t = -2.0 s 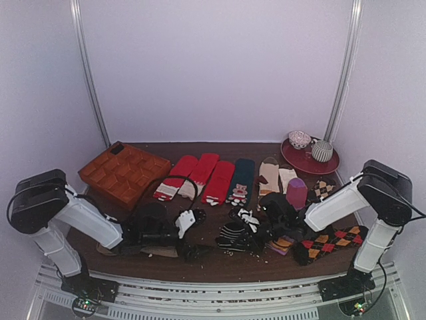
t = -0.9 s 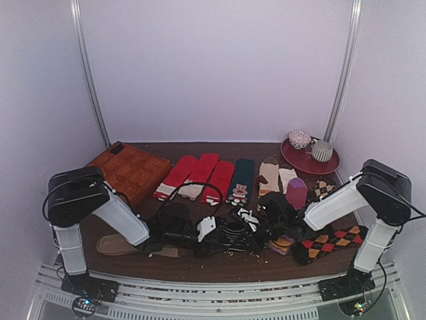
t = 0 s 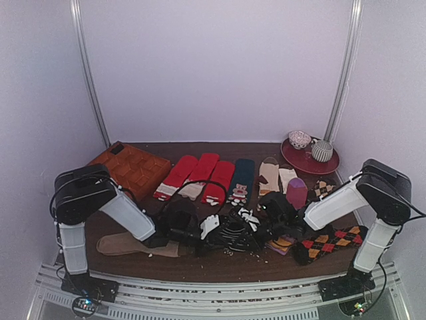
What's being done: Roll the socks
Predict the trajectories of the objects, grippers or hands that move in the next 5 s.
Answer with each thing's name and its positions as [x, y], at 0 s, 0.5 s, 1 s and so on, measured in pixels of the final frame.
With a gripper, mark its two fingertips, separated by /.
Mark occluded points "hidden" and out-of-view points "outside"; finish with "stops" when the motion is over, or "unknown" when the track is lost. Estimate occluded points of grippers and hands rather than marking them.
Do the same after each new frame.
black sock with white stripes: [234, 237] [234, 237] [233, 237] [230, 236] [226, 237] [225, 237] [229, 237] [230, 239] [231, 239] [230, 238] [227, 237]
left gripper: [228, 245]/[227, 234] [230, 245]/[225, 236] [230, 245]/[225, 236] [221, 250]/[216, 243] [216, 248]/[211, 232] [221, 250]/[220, 232] [225, 246]/[224, 234] [227, 245]/[223, 236] [228, 245]/[223, 236] [226, 245]/[222, 237] [213, 257]/[210, 252]
right gripper: [240, 246]/[238, 238] [240, 247]/[241, 233] [235, 248]/[235, 233] [231, 246]/[232, 234] [228, 246]/[229, 238] [230, 247]/[230, 239] [230, 248]/[231, 239] [244, 247]/[250, 233] [239, 250]/[241, 234] [233, 250]/[234, 234] [234, 245]/[236, 239]

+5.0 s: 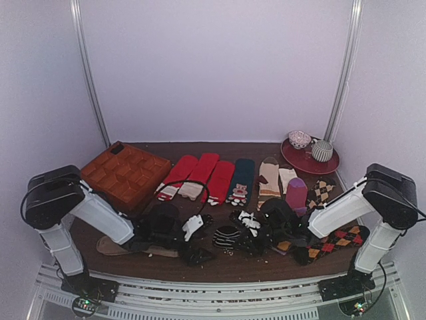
left gripper: [213, 257]/[210, 253] [222, 254]/[220, 230] [226, 256]/[226, 234] [227, 251]/[227, 241] [230, 249]/[228, 243] [230, 248]/[227, 243] [229, 248]/[227, 243] [224, 249]/[222, 243] [218, 247]/[216, 240] [220, 250]/[219, 237] [223, 253]/[222, 236]
right gripper: [234, 245]/[236, 239] [238, 251]/[237, 243] [239, 251]/[238, 244] [240, 251]/[238, 244] [247, 249]/[244, 239] [242, 252]/[241, 237] [237, 253]/[236, 237] [232, 250]/[232, 242] stops

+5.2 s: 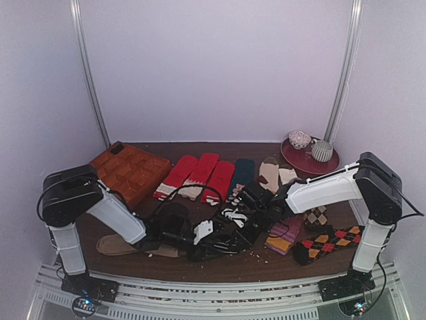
black sock with white stripes: [226, 244] [226, 244] [223, 245] [223, 245] [221, 245] [218, 245] [217, 245] [217, 246] stops
left gripper: [224, 254]/[223, 235] [224, 249]/[224, 241] [222, 249]/[220, 244] [221, 249]/[219, 244] [221, 250]/[219, 243] [220, 252]/[217, 241] [216, 253]/[214, 239] [214, 253]/[213, 239] [217, 252]/[217, 241] [216, 251]/[214, 245] [216, 251]/[215, 245]
right gripper: [235, 249]/[233, 243] [235, 249]/[233, 243] [240, 248]/[239, 239] [231, 256]/[231, 239] [226, 257]/[224, 242] [222, 252]/[222, 242] [224, 252]/[223, 244] [226, 252]/[224, 246] stops

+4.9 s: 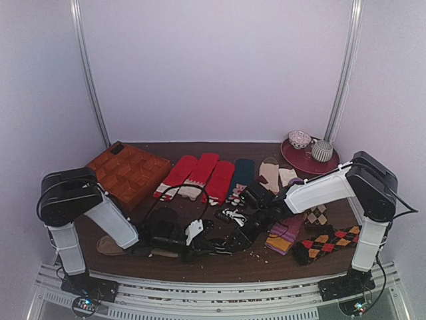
black sock with white stripes: [219, 247] [221, 247] [221, 247] [220, 247] [220, 247] [221, 245] [222, 244] [221, 241] [220, 239] [216, 229] [203, 197]
left gripper: [216, 251]/[214, 245] [218, 251]/[217, 245] [220, 251]/[218, 245] [220, 251]/[217, 245] [211, 252]/[209, 248] [213, 252]/[212, 236] [218, 253]/[221, 233] [219, 249]/[222, 234] [222, 245]/[222, 235] [218, 235]/[216, 228] [201, 205]/[199, 198]
right gripper: [228, 251]/[224, 245] [229, 253]/[227, 244] [226, 255]/[225, 244] [226, 251]/[226, 245] [226, 251]/[226, 245] [227, 249]/[227, 243] [227, 249]/[227, 242] [226, 247]/[225, 240] [225, 245]/[224, 238] [225, 239]/[225, 229] [229, 215]/[233, 211]

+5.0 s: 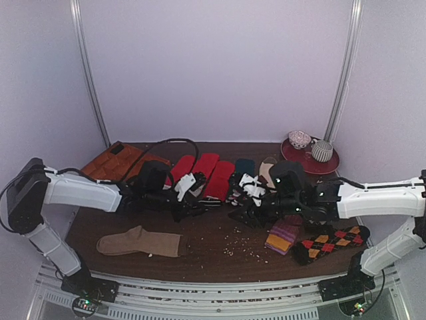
black sock with white stripes: [209, 202] [144, 147] [120, 147] [108, 149] [108, 153] [107, 153] [105, 156] stops
left gripper: [206, 210]/[204, 203] [146, 154]/[143, 149] [121, 152]/[119, 147] [109, 153]/[108, 148] [110, 157]/[107, 152] [108, 158]/[107, 153] [105, 162]/[108, 156] [104, 163]/[108, 158] stops
right gripper: [228, 215]/[232, 212] [234, 210]/[239, 205] [235, 214]/[242, 208] [235, 218]/[244, 210] [234, 221]/[244, 211] [233, 221]/[243, 210] [232, 222]/[243, 211] [230, 221]/[241, 211] [229, 221]/[240, 210] stops

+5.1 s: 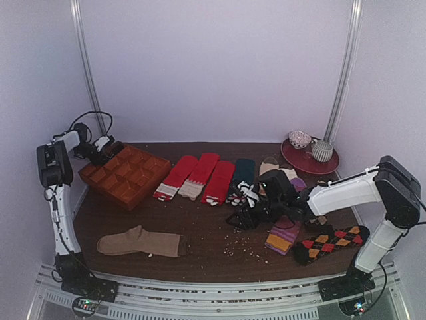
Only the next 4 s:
left gripper: [102, 164]/[108, 159] [102, 164]/[108, 159] [102, 164]/[108, 159] [101, 167]/[106, 162] [101, 168]/[106, 163] [100, 168]/[106, 163] [100, 162]/[107, 157] [100, 135]/[106, 127] [110, 145]/[117, 135]
right gripper: [226, 221]/[237, 211] [225, 221]/[236, 211] [225, 221]/[236, 211] [230, 222]/[241, 211] [232, 222]/[242, 211] [231, 220]/[242, 210] [231, 220]/[242, 210] [230, 217]/[242, 208] [242, 194]/[244, 190]

